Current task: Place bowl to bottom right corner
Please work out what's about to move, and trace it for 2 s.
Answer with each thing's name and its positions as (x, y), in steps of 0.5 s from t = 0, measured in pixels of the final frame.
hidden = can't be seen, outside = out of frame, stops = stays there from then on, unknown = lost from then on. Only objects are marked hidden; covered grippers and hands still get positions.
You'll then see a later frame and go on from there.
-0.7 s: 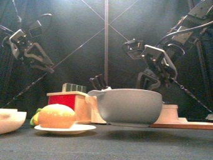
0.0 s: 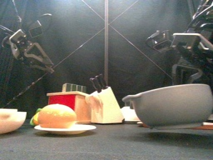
gray mixing bowl: (172, 107) (192, 110) (199, 113) (200, 114) (201, 116)

